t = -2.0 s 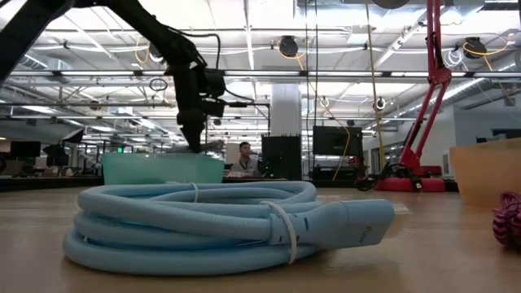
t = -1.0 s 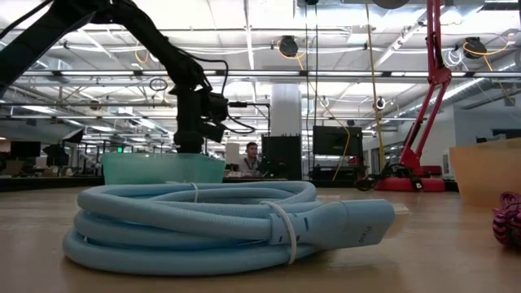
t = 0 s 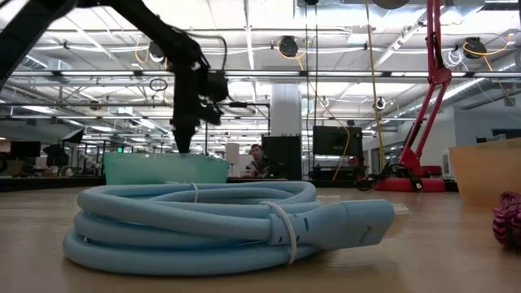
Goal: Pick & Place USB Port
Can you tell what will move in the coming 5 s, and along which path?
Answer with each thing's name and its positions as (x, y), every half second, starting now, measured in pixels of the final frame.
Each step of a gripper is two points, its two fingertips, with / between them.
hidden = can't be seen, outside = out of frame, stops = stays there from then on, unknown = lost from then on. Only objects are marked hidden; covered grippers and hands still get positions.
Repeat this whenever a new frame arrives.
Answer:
beige coiled cable: hidden hidden hidden hidden hidden hidden hidden hidden hidden (79, 68) (164, 49)
robot's left gripper: (184, 160)/(184, 161) (186, 89)/(188, 82) (166, 23)/(165, 5) (139, 27)/(137, 10) (32, 72)/(7, 54) outside outside outside outside (9, 123)/(10, 122) (172, 55)/(174, 53)
robot's right gripper: outside outside outside outside outside outside outside outside outside outside/(284, 15) outside/(278, 4)

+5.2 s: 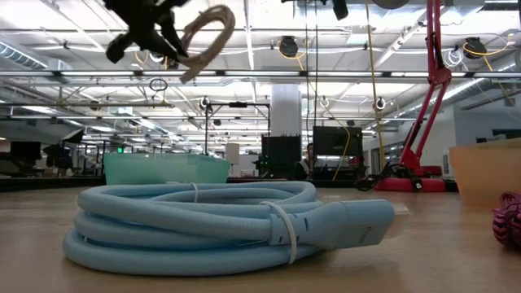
beige coiled cable: (206, 40) (230, 31) (254, 23) (270, 15) (257, 10) (251, 10) (248, 8) (248, 7) hidden hidden hidden
robot's left gripper: (187, 58)/(189, 56) (237, 37)/(239, 36) (252, 20)/(254, 19) (246, 7)/(248, 6) outside (224, 1)/(226, 0) outside outside outside outside outside
robot's right gripper: outside outside/(290, 4) outside/(296, 9) outside/(293, 5) outside/(290, 1) outside outside/(286, 1) outside outside outside outside

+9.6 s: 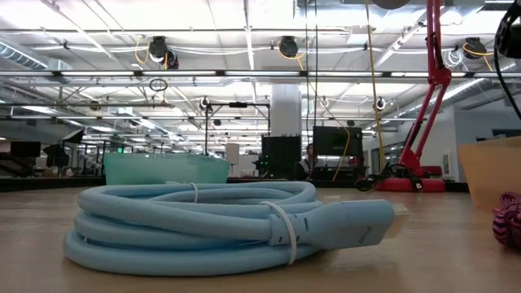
pink braided cable: (510, 221) (510, 221) (510, 221) (510, 221) (510, 221) (510, 221) (510, 221) (510, 221) (509, 221) (485, 216) (393, 177)
robot's left gripper: outside outside outside outside outside (214, 3)/outside (213, 6)/outside (213, 7)/outside (207, 15)/(208, 5) (217, 16)/(219, 3) outside
robot's right gripper: outside (461, 6)/(469, 32) (376, 13)/(381, 34) (329, 7)/(329, 33) outside outside outside/(470, 28) outside/(489, 125) outside/(510, 169) outside/(488, 217) (445, 208)/(442, 208)

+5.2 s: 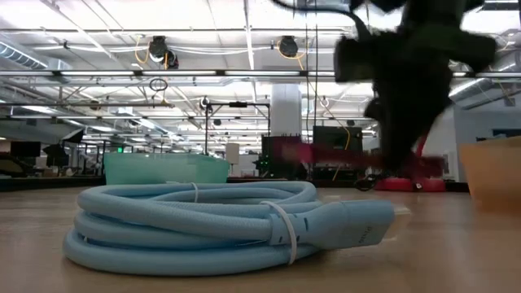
pink braided cable: (362, 159) (317, 4) hidden hidden hidden hidden hidden hidden hidden hidden hidden
robot's left gripper: outside outside outside outside outside outside outside outside outside (247, 23)/(248, 23) (206, 92)/(206, 91)
robot's right gripper: (396, 171)/(396, 172) outside outside outside outside outside outside outside outside outside outside

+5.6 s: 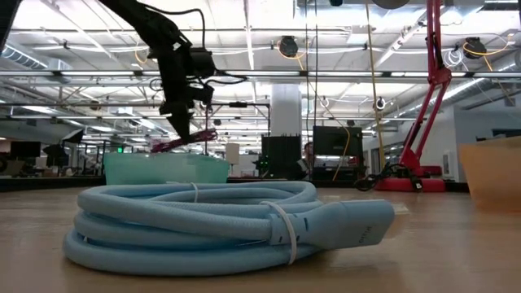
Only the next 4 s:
robot's left gripper: (189, 142)/(189, 142) (198, 156)/(198, 156) (193, 164)/(193, 165) (193, 165)/(193, 165) (193, 164)/(194, 166) (214, 135)/(217, 133) (251, 81)/(256, 71) outside outside

